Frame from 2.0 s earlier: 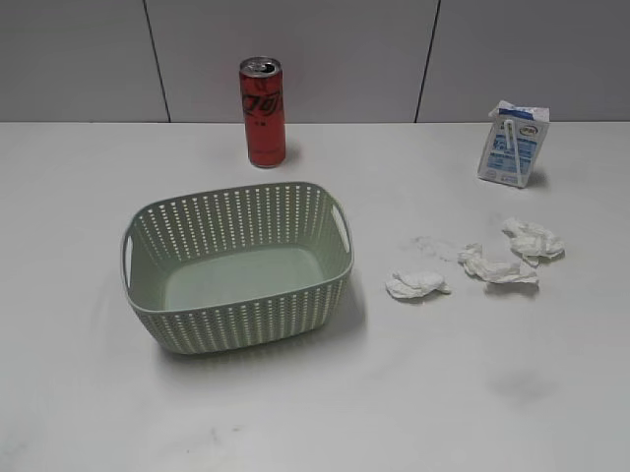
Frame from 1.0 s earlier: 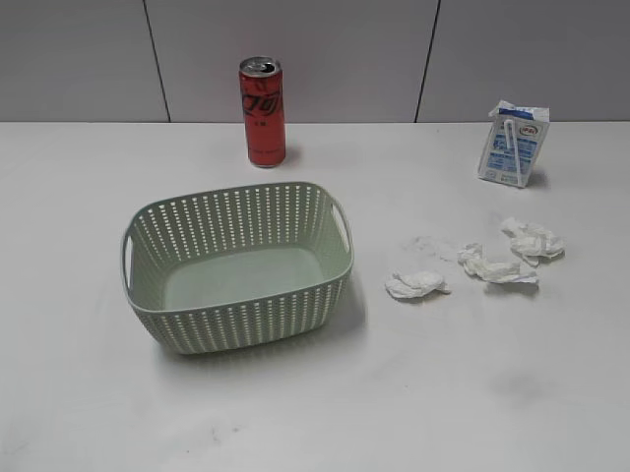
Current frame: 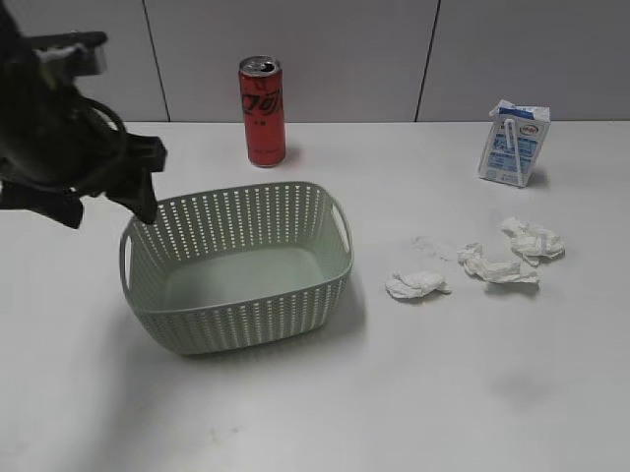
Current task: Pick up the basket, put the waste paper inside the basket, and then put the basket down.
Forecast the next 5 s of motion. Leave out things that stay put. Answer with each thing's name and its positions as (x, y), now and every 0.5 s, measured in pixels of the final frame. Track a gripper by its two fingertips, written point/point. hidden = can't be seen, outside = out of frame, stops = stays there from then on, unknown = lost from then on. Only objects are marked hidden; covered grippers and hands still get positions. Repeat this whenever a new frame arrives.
green perforated plastic basket: (238, 266) (241, 268) (243, 269) (235, 267) (215, 277) (205, 294) stops
crumpled white paper wad: (534, 241) (534, 241) (534, 241) (534, 241) (534, 241) (534, 241) (534, 241) (533, 241) (496, 230) (345, 179) (241, 274)
robot's left gripper: (75, 208)/(138, 214) (120, 273)/(178, 275) (147, 287)/(163, 287) (137, 272)/(137, 272) (105, 307)/(105, 307) (111, 299)/(112, 299) stops
robot's right gripper: outside outside outside outside outside outside (557, 230)/(611, 227) (509, 246)/(551, 245) (528, 254)/(534, 254) (427, 132)/(432, 131) (213, 257)/(233, 242)

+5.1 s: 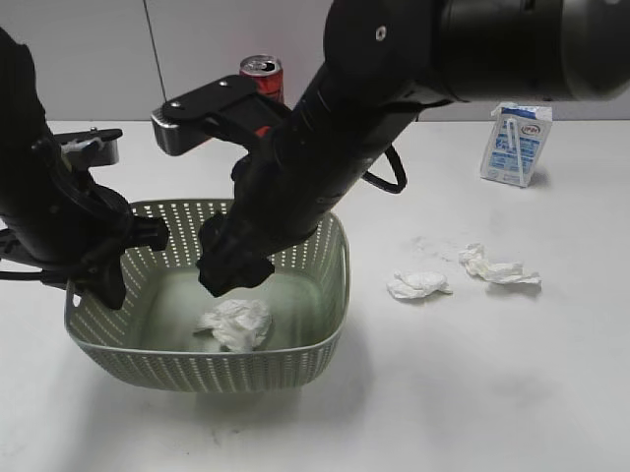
crumpled white paper wad: (235, 324) (220, 341) stops
long twisted white paper: (497, 267) (497, 267) (497, 272) (494, 273) (435, 280) (336, 298) (252, 313) (252, 314) (251, 314) (254, 311) (259, 304)
small oval white paper wad: (417, 285) (417, 285) (417, 285) (417, 285) (417, 285) (417, 285) (417, 284) (413, 277) (409, 270) (354, 278) (264, 294)
robot's right gripper: (210, 282)/(243, 255) (381, 165)/(431, 150) (486, 267)/(528, 259) (480, 293)/(516, 287) (490, 276)/(492, 275) (282, 166)/(284, 164) (289, 174)/(338, 148) (404, 272)/(455, 263) (405, 292)/(433, 286) (412, 193)/(413, 192) (245, 228)/(265, 218)

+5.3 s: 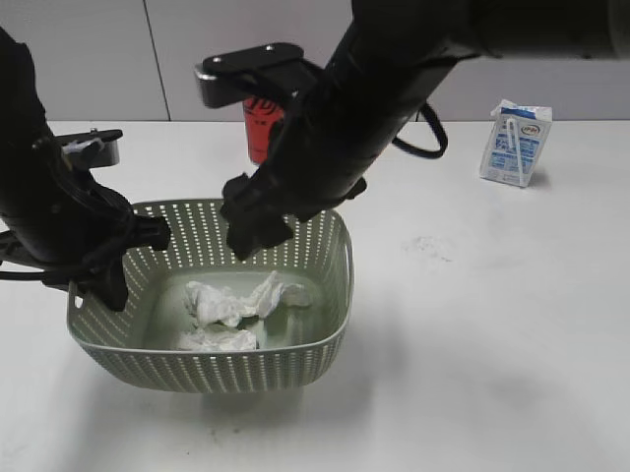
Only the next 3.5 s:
green perforated plastic basket: (211, 294) (225, 261) (274, 224) (275, 231) stops
crumpled white paper wad: (219, 343) (230, 311) (273, 262) stops
long twisted white paper: (262, 300) (273, 283) (306, 242) (306, 246) stops
small oval white paper wad: (214, 304) (226, 277) (266, 239) (262, 245) stops
robot's left gripper: (117, 302)/(117, 302) (129, 279)/(129, 279) (189, 234)/(190, 234) (173, 234)/(218, 236) (58, 152)/(125, 157) outside outside outside
robot's right gripper: (234, 258)/(288, 231) (501, 96)/(555, 89) outside outside outside stops

